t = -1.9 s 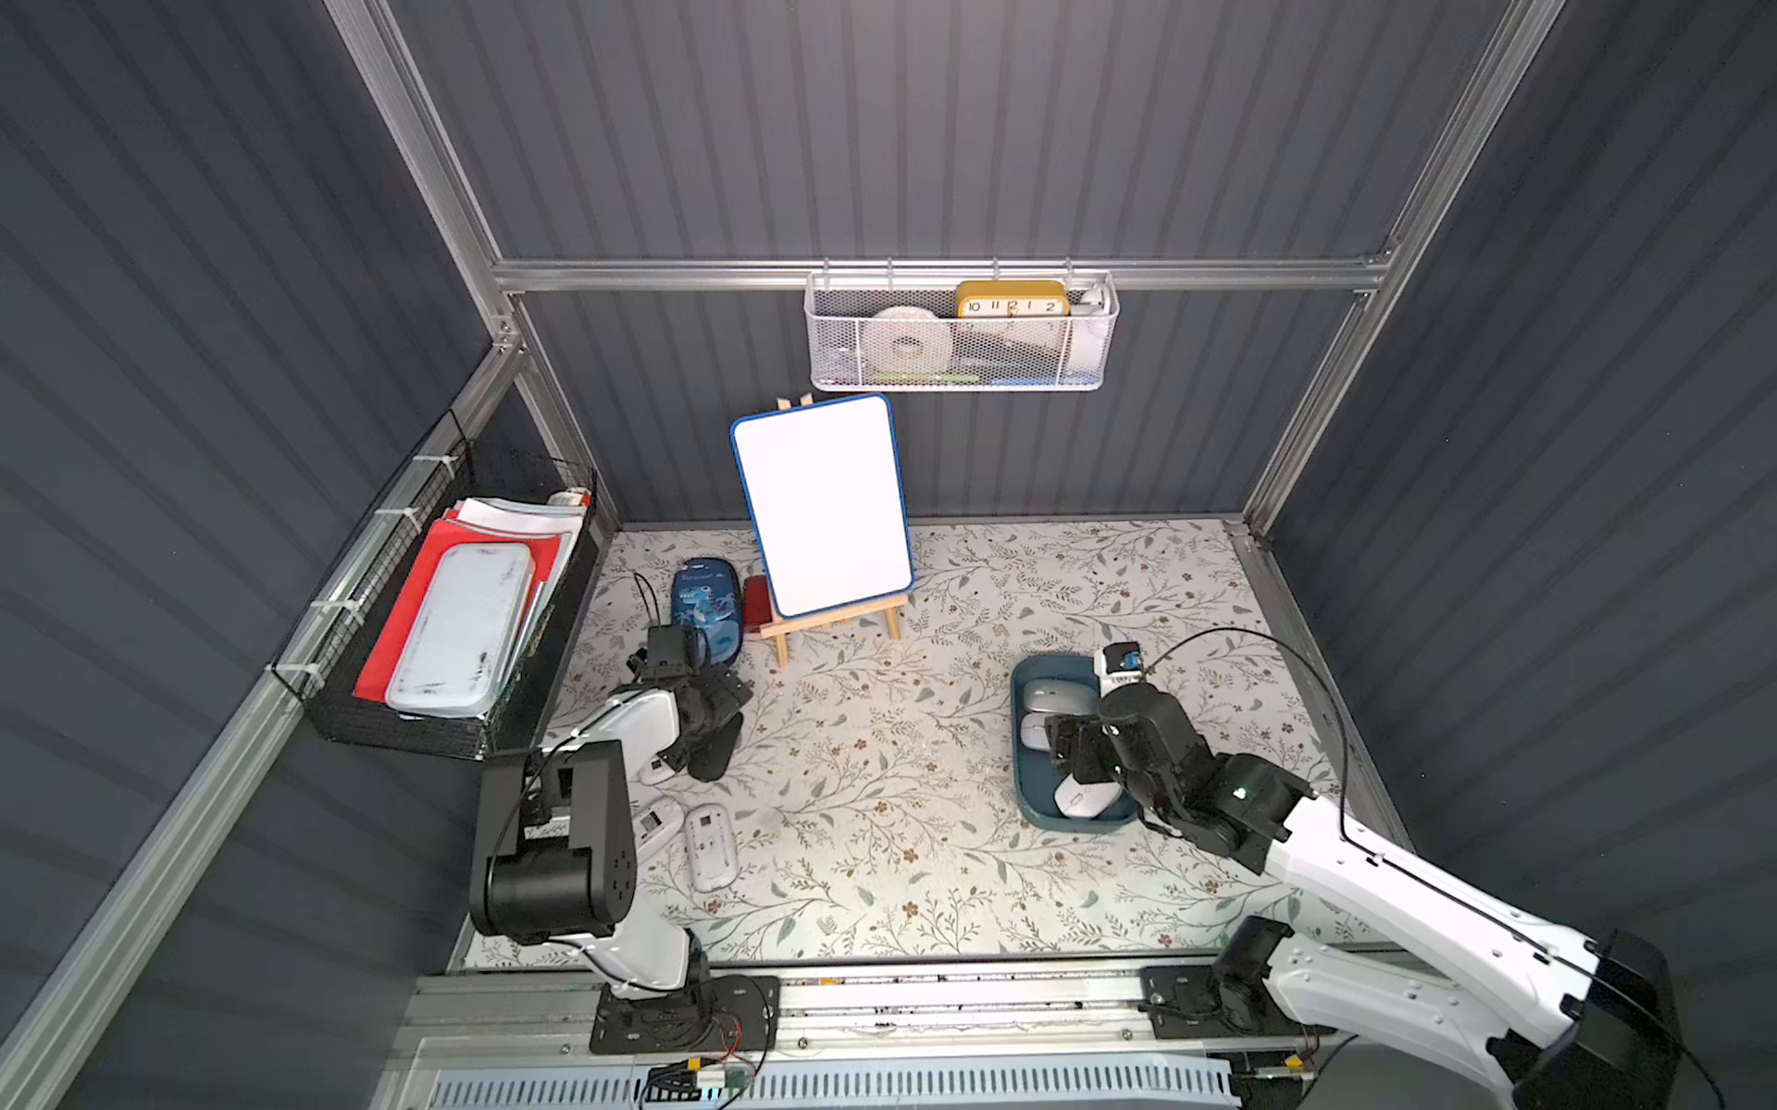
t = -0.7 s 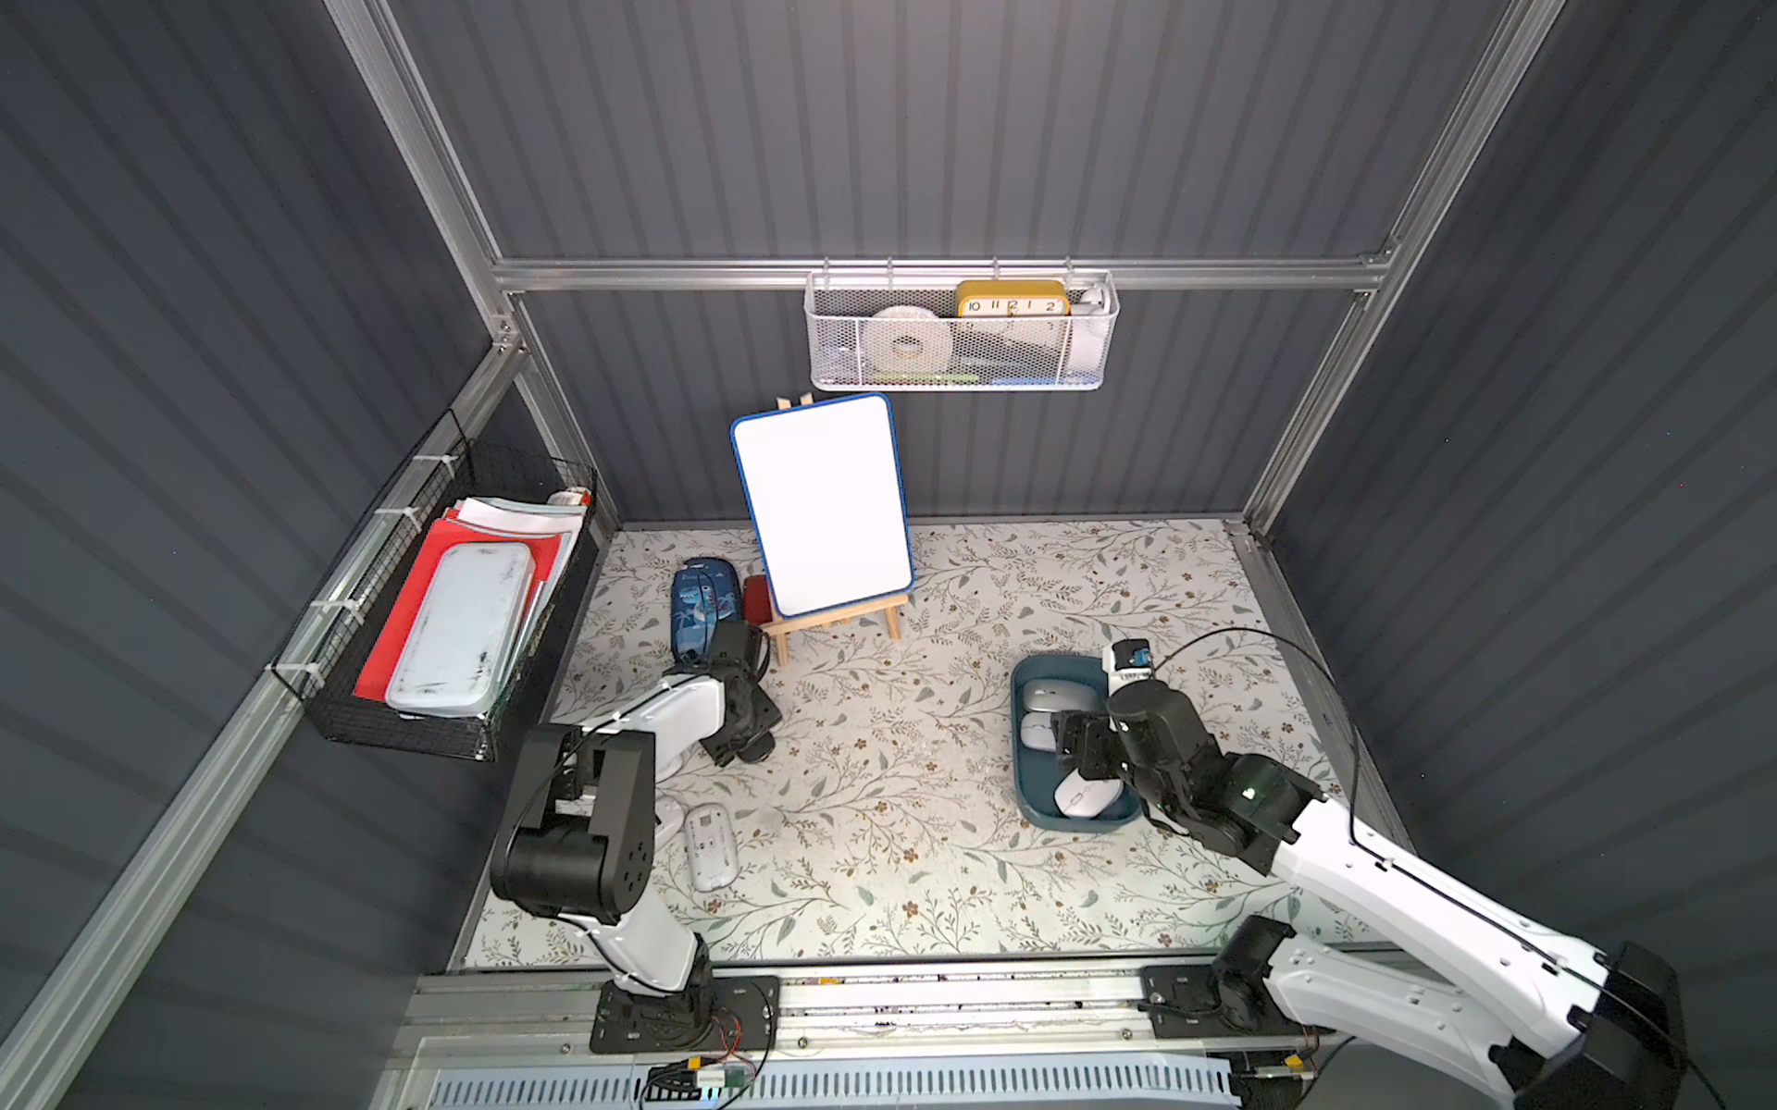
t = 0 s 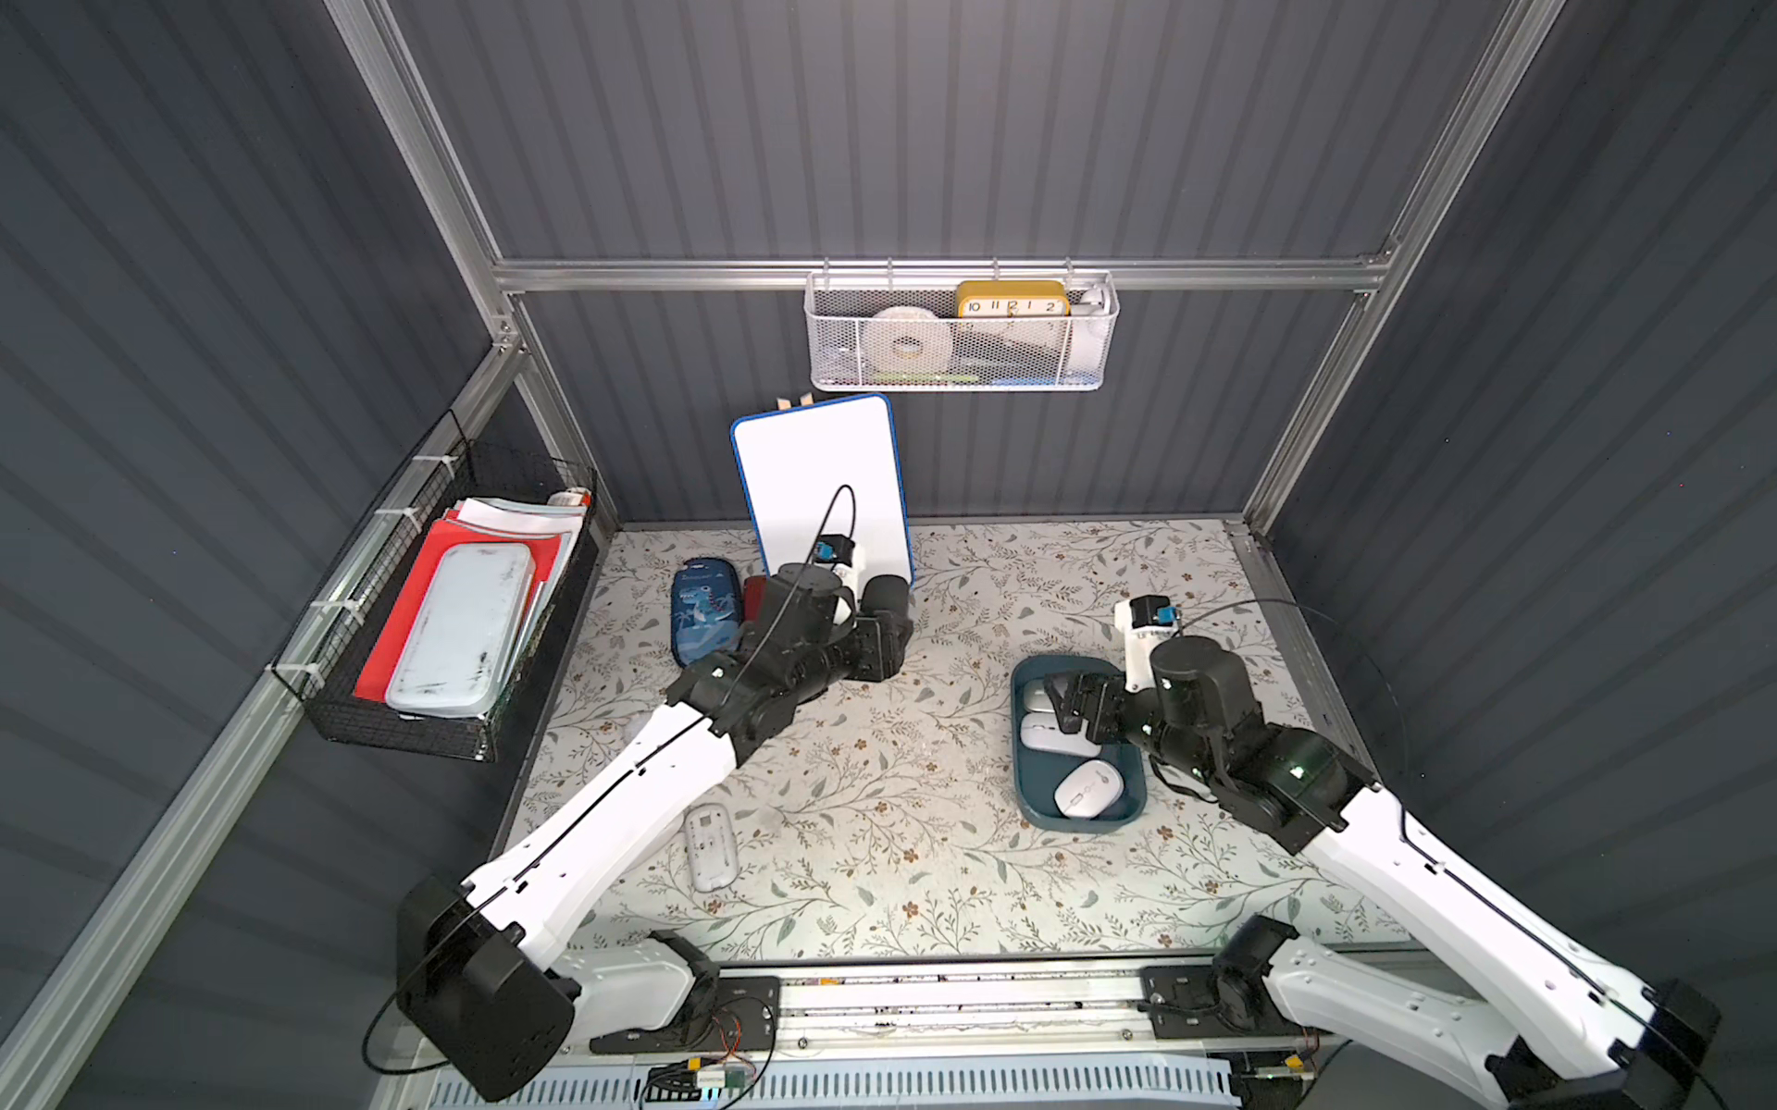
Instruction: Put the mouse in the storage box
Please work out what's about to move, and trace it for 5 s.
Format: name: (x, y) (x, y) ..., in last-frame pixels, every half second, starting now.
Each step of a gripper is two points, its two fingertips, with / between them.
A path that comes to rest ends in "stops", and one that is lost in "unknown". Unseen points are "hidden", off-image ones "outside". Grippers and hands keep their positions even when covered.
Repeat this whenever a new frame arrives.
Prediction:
black mouse: (886, 610) (923, 612) (945, 624) (948, 624) (954, 633) (1044, 674) (1052, 685) stops
robot's left gripper: (863, 621)/(903, 624) (908, 608)/(944, 639) (919, 615)/(952, 649) (924, 620)/(956, 655) (904, 617)/(962, 668) (778, 640)/(847, 632) (743, 674)/(806, 646) (692, 690)/(746, 648) (671, 703)/(722, 656) (664, 744)/(711, 694) (642, 745)/(689, 693)
robot's right gripper: (1046, 678)/(1103, 676) (1024, 648)/(1063, 651) (970, 605)/(991, 617) (935, 616)/(947, 624) (938, 617)/(946, 622) (1046, 658)/(1055, 665) (1056, 666)/(1067, 673) (1054, 674)/(1065, 681) (1064, 672)/(1093, 691) (1111, 653)/(1158, 683) (1105, 673)/(1155, 701)

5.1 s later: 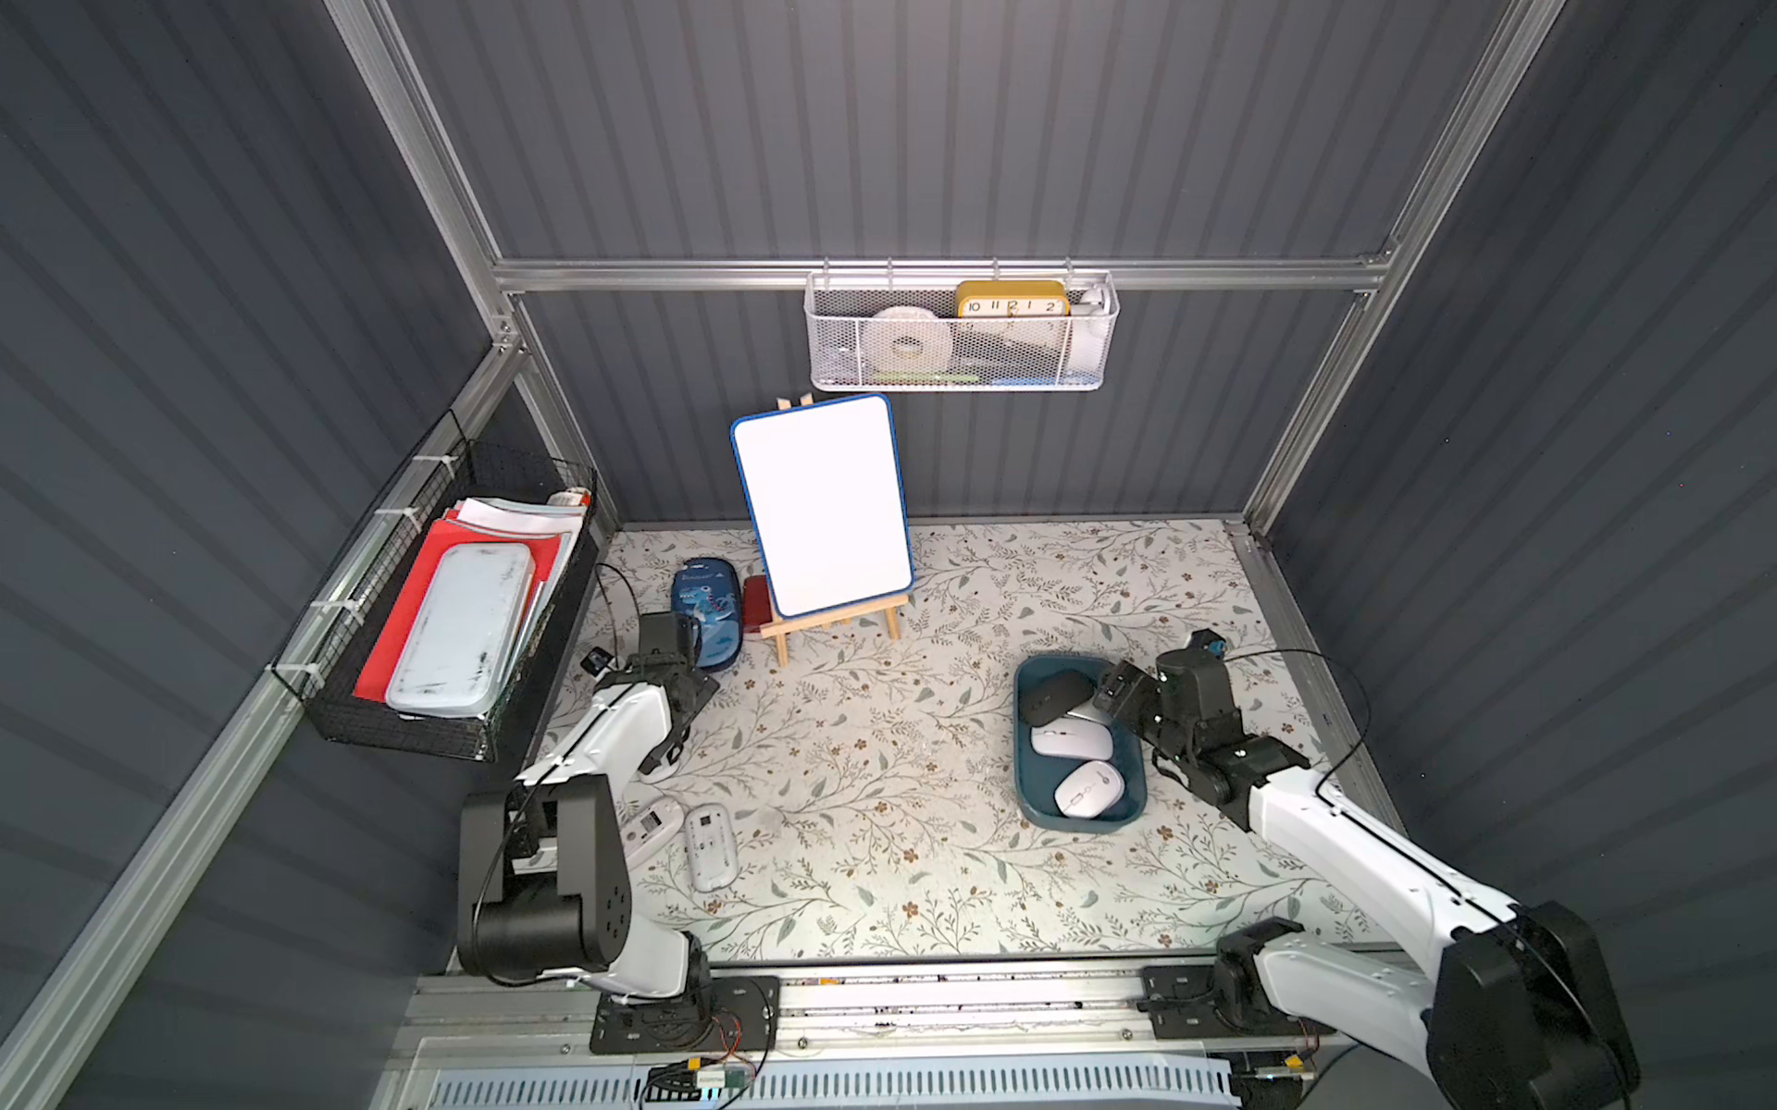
silver mouse: hidden hidden hidden (715, 717) (796, 663) (876, 630) (930, 627) (940, 624) (944, 624) hidden hidden
robot's left gripper: (637, 746)/(684, 693) (624, 772)/(664, 716) (638, 750)/(667, 716) (678, 730)/(705, 703) (773, 639)/(796, 623) (887, 621)/(905, 616) (933, 616)/(952, 610) (936, 620)/(960, 612) (904, 615)/(949, 600) (768, 662)/(824, 626) (748, 694)/(805, 655)
robot's right gripper: (1104, 675)/(1154, 703) (1103, 675)/(1154, 702) (1103, 675)/(1152, 702) (1101, 674)/(1148, 701) (1074, 661)/(1113, 680) (950, 694)/(985, 670) (911, 668)/(951, 649) (932, 640)/(946, 636) (985, 653)/(999, 649) (1056, 677)/(1069, 667) (1079, 729)/(1087, 714)

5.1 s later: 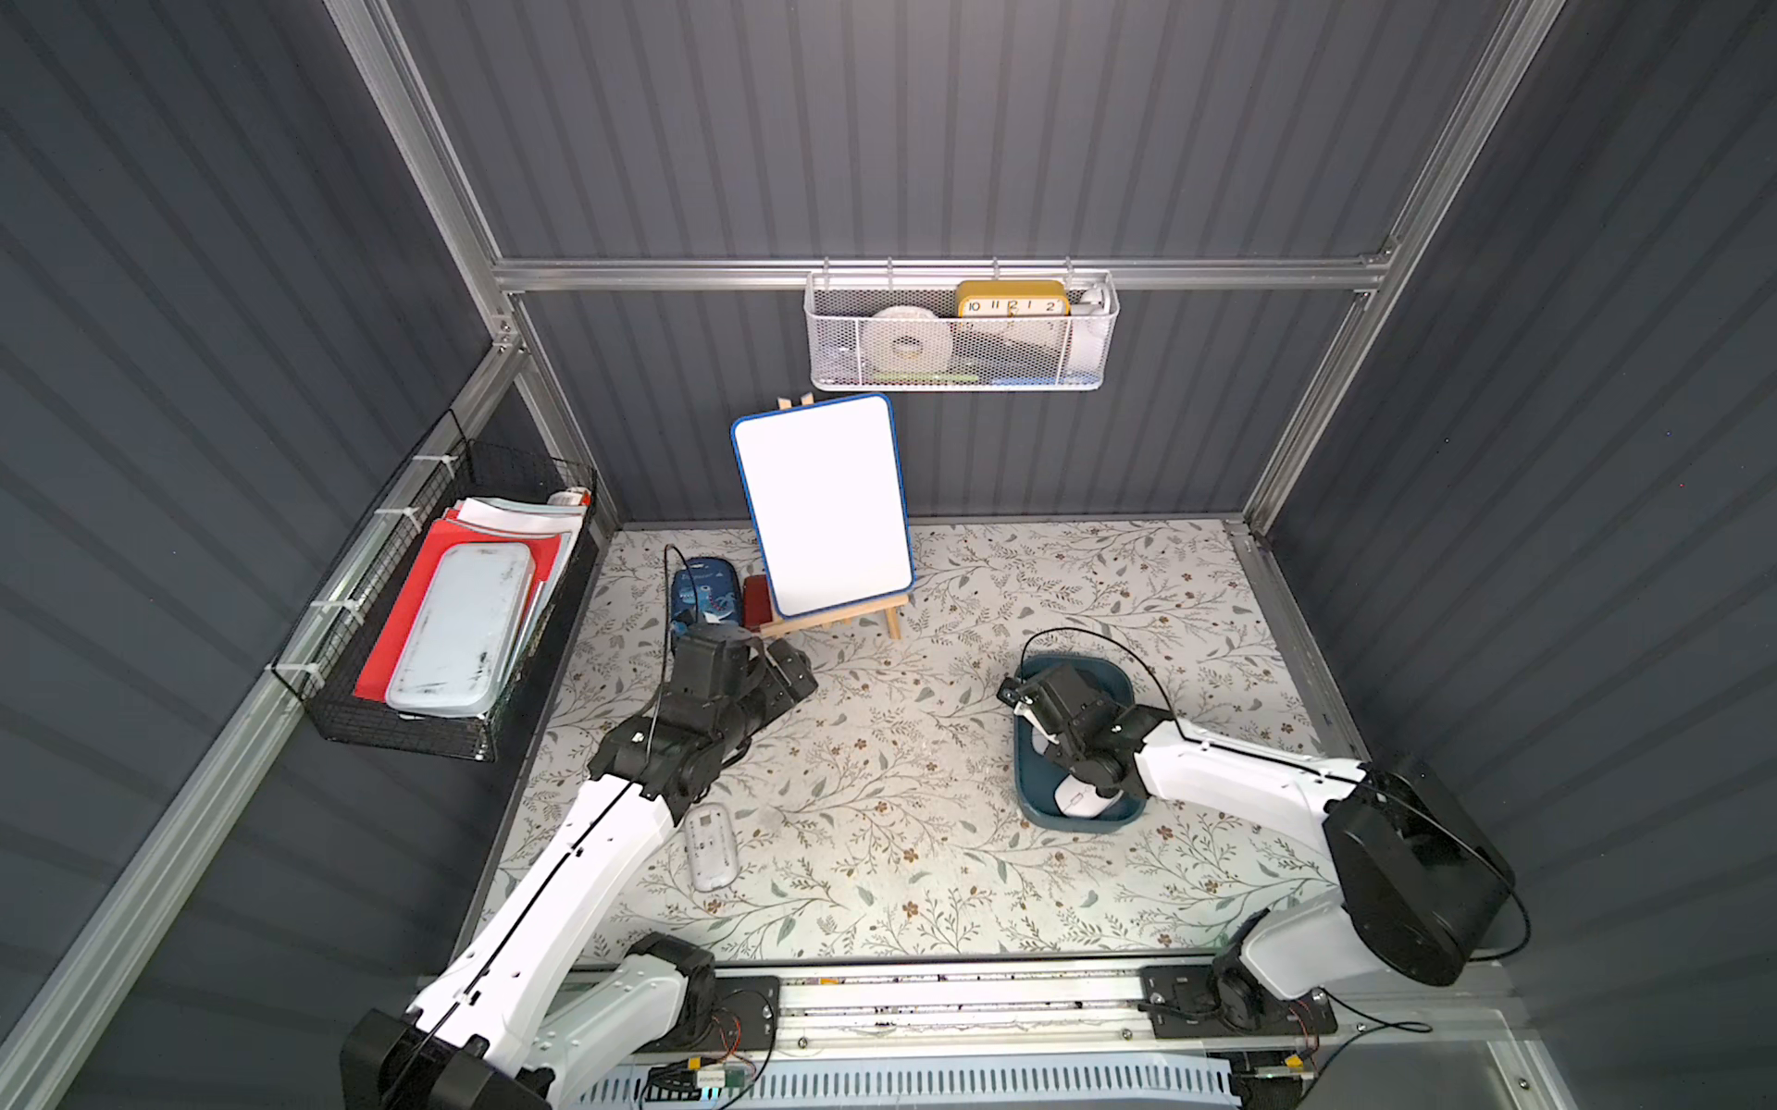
flat white mouse: (711, 846) (711, 846) (711, 846) (711, 846) (711, 846) (711, 846) (709, 852) (727, 831) (736, 817) (736, 816) hidden
robot's left gripper: (743, 698)/(801, 658) (733, 709)/(791, 666) (731, 726)/(786, 678) (710, 801)/(752, 736) (706, 835)/(743, 765) (709, 843)/(733, 770) (705, 854)/(724, 782) (711, 832)/(747, 774) (833, 757)/(875, 707) (729, 804)/(770, 742) (723, 837)/(764, 775)
robot's right gripper: (1078, 723)/(1085, 709) (1074, 738)/(1086, 708) (1055, 736)/(1088, 685) (1026, 727)/(1069, 677) (1023, 725)/(1070, 676) (1020, 728)/(1067, 678) (1016, 732)/(1063, 680) stops

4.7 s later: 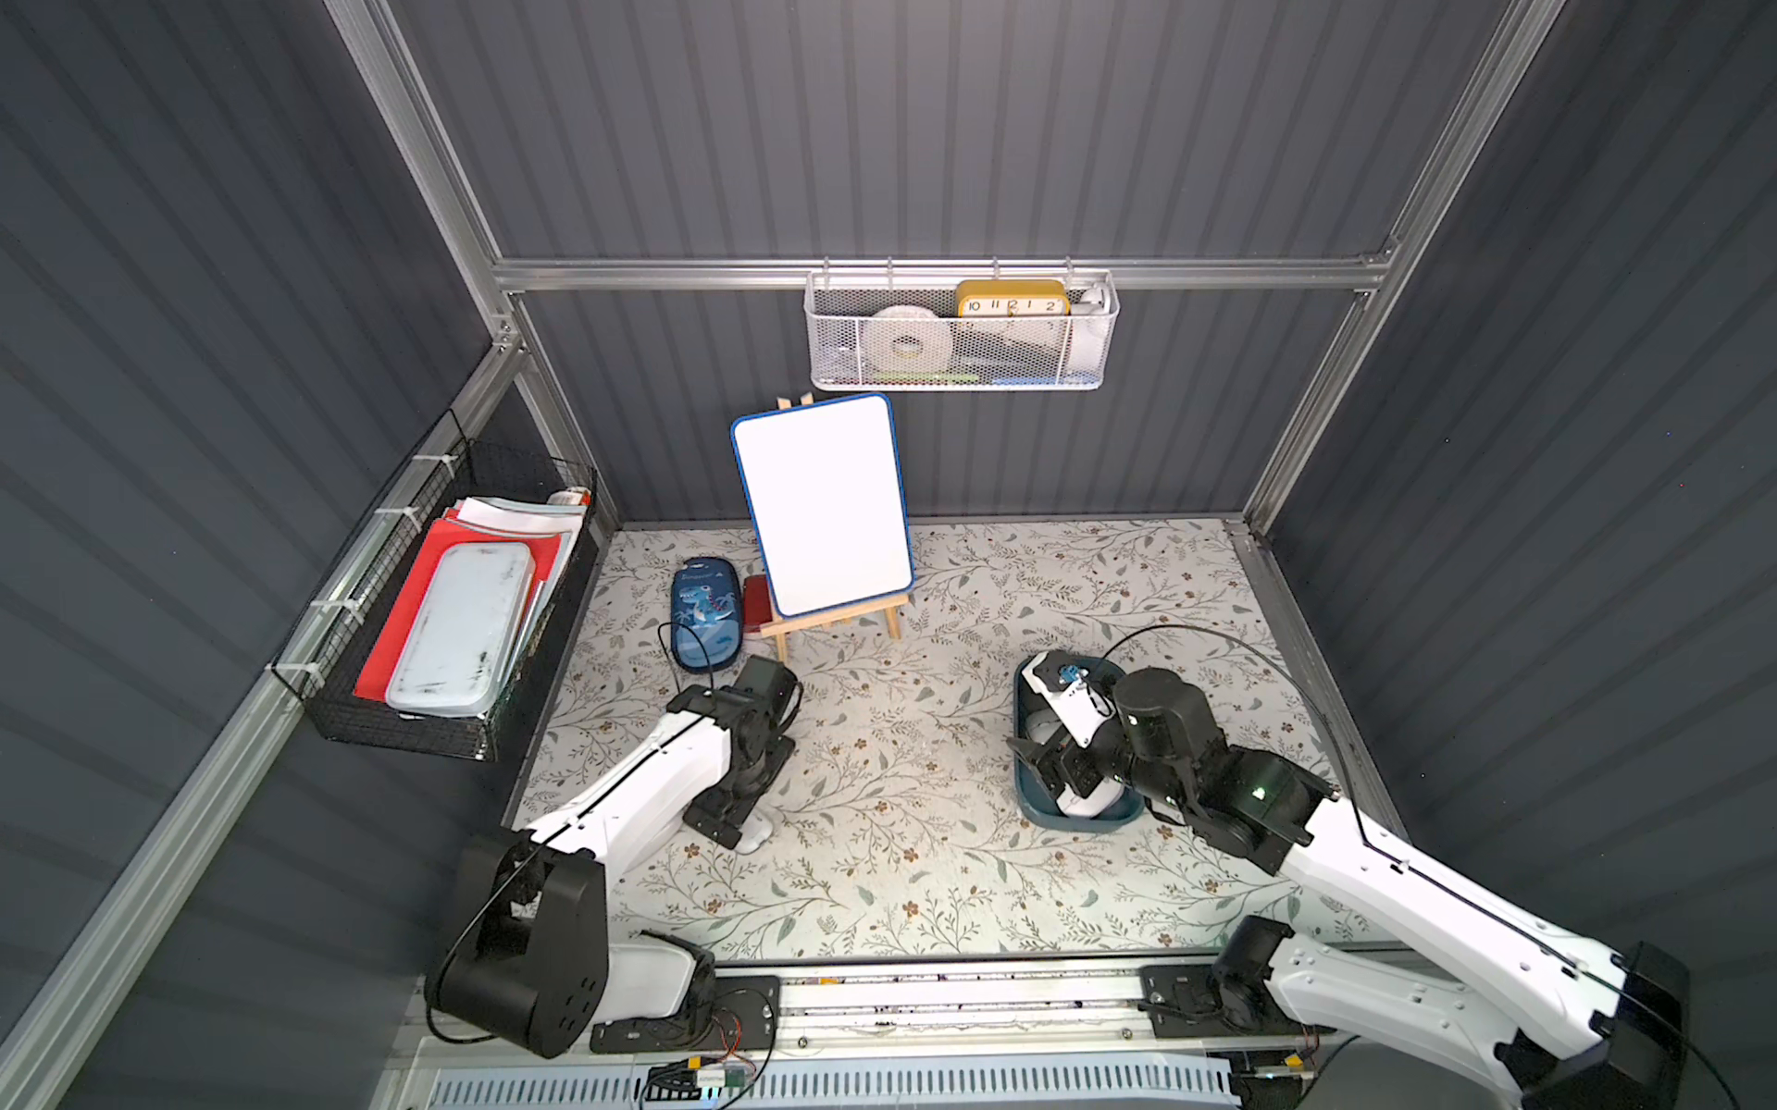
flat white mouse: (736, 816) hidden hidden hidden hidden hidden (851, 632) (908, 648) (961, 663) stops
robot's left gripper: (722, 828)/(763, 766) (728, 855)/(768, 794) (736, 843)/(772, 786) (739, 830)/(772, 779) (746, 821)/(773, 785) (782, 729)/(809, 699) (879, 631)/(916, 636) (919, 613)/(952, 636) (907, 643)/(943, 664) (823, 687)/(884, 680) (771, 732)/(834, 700)
robot's right gripper: (1011, 740)/(1057, 686) (1012, 741)/(1058, 686) (1011, 744)/(1056, 688) (1011, 746)/(1056, 690) (1011, 747)/(1056, 690) (1011, 741)/(1058, 686) (1025, 689)/(1084, 646) (968, 603)/(1008, 594) (966, 629)/(1009, 620) (941, 661)/(989, 639) (937, 671)/(981, 642)

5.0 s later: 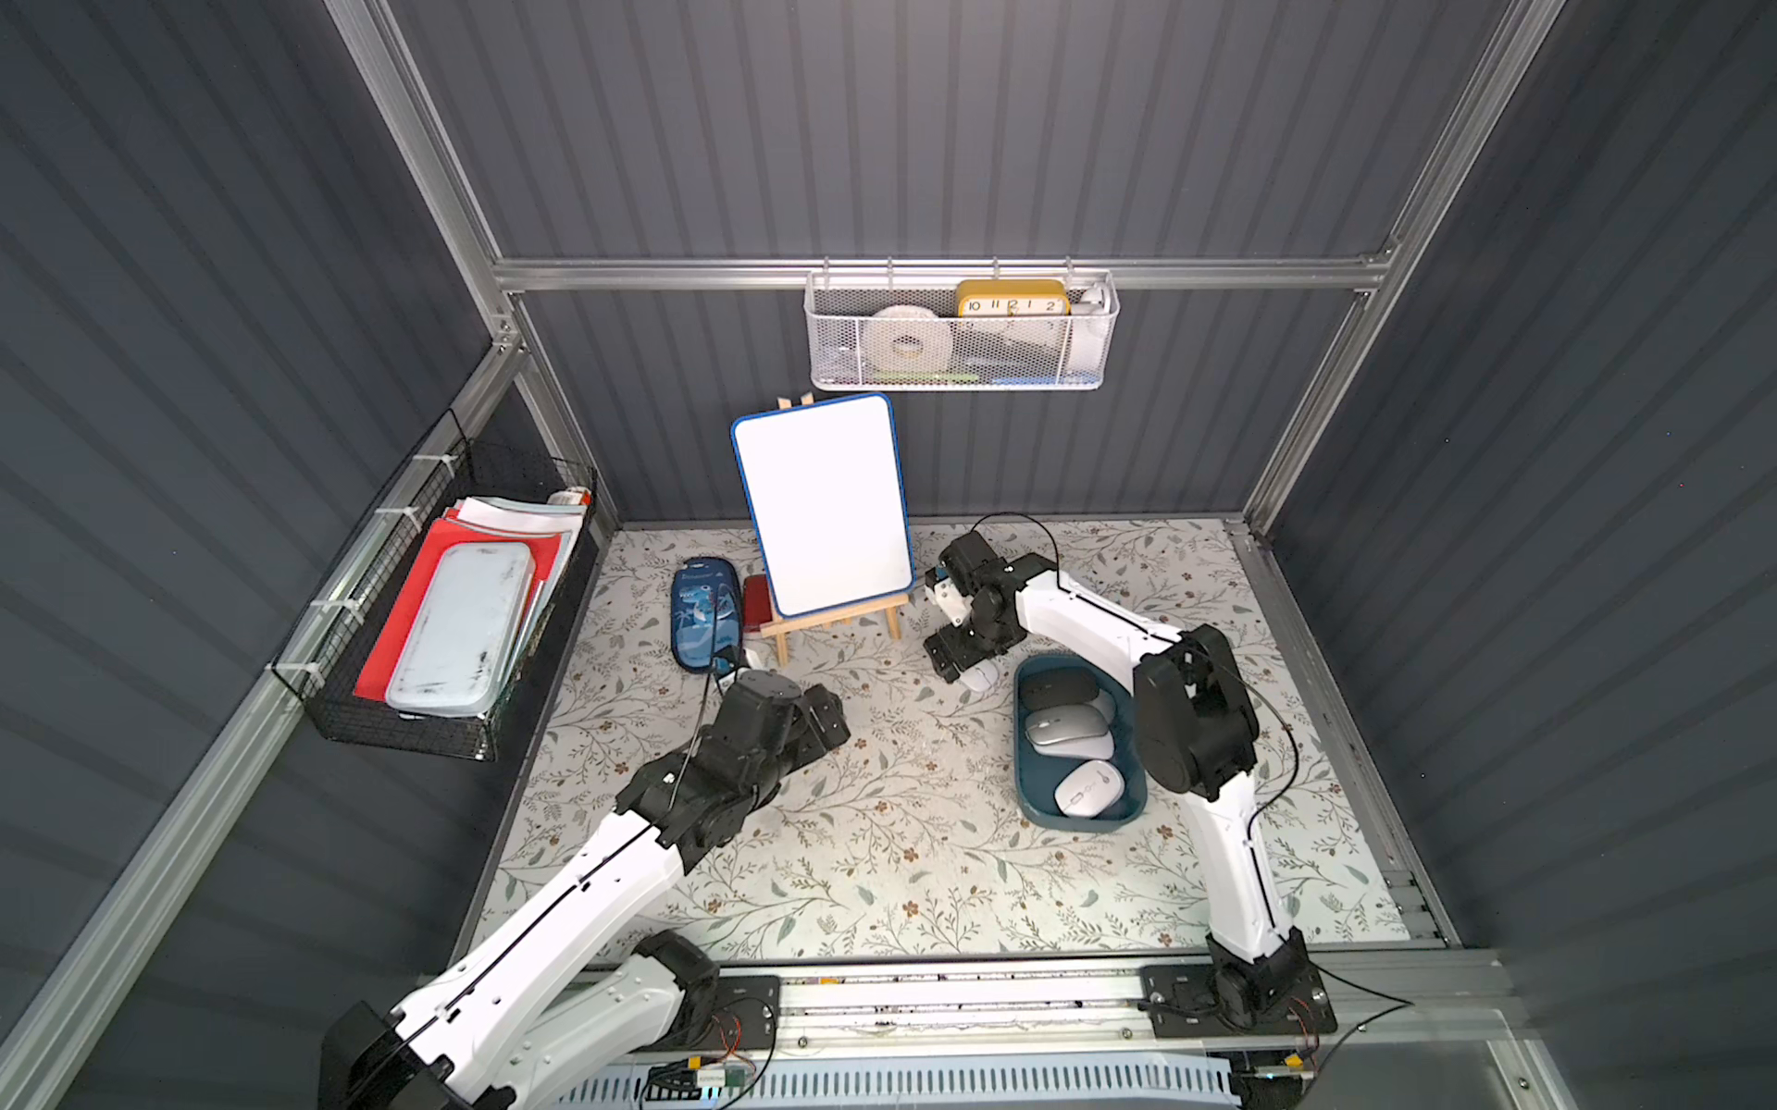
flat white mouse: (972, 669) (971, 669) (963, 679) (996, 716) (1030, 752) (1060, 785) stops
robot's left gripper: (771, 732)/(834, 700) (765, 738)/(828, 706) (763, 740)/(826, 706) (763, 741)/(825, 705) (752, 758)/(811, 714) (743, 773)/(801, 725) (705, 792)/(757, 735) (628, 819)/(660, 747) (636, 846)/(654, 774) (638, 860)/(644, 787) (630, 853)/(637, 793)
robot's right gripper: (937, 671)/(981, 642) (939, 674)/(973, 650) (932, 677)/(959, 657) (979, 649)/(1010, 624) (1047, 761)/(1072, 729) (1049, 796)/(1071, 756) (1029, 746)/(1075, 691) (1011, 740)/(1057, 687) (1003, 748)/(1048, 695) (997, 756)/(1042, 702) (995, 763)/(1038, 707)

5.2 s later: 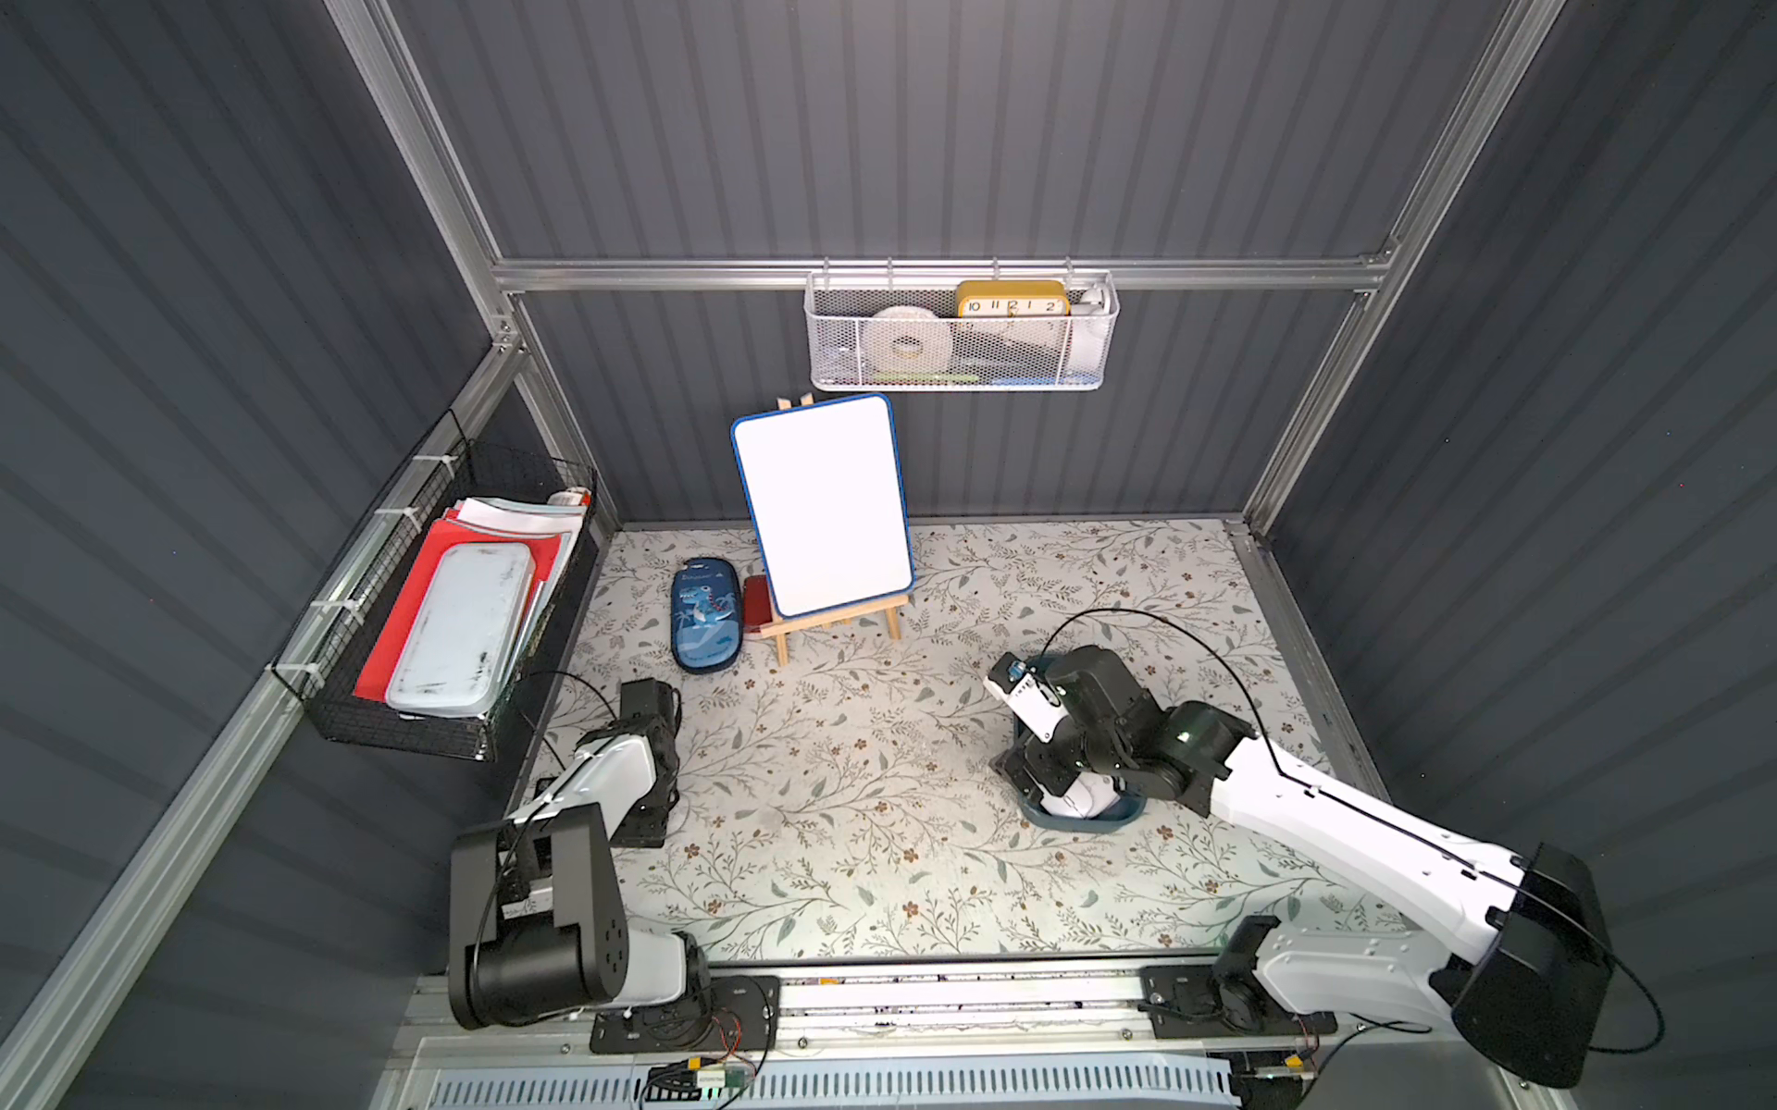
rounded white mouse: hidden hidden hidden (916, 644) (966, 626) (964, 623) (977, 623) (1029, 686) (1067, 753) hidden (1083, 769)
robot's left gripper: (631, 840)/(639, 793) (677, 806)/(691, 767) (789, 719)/(809, 690) (925, 618)/(947, 605) (961, 624)/(984, 614) (962, 624)/(985, 614) (953, 628)/(986, 615) (872, 642)/(928, 616) (813, 666)/(870, 636) (803, 683)/(862, 656) (771, 685)/(834, 656)
robot's right gripper: (994, 763)/(1036, 708) (996, 763)/(1040, 707) (998, 745)/(1049, 694) (978, 720)/(1028, 679) (945, 674)/(994, 651) (948, 654)/(977, 645) (954, 646)/(965, 642) (1048, 692)/(1061, 683) (1087, 744)/(1098, 733) (1087, 790)/(1108, 756) (1056, 740)/(1105, 691)

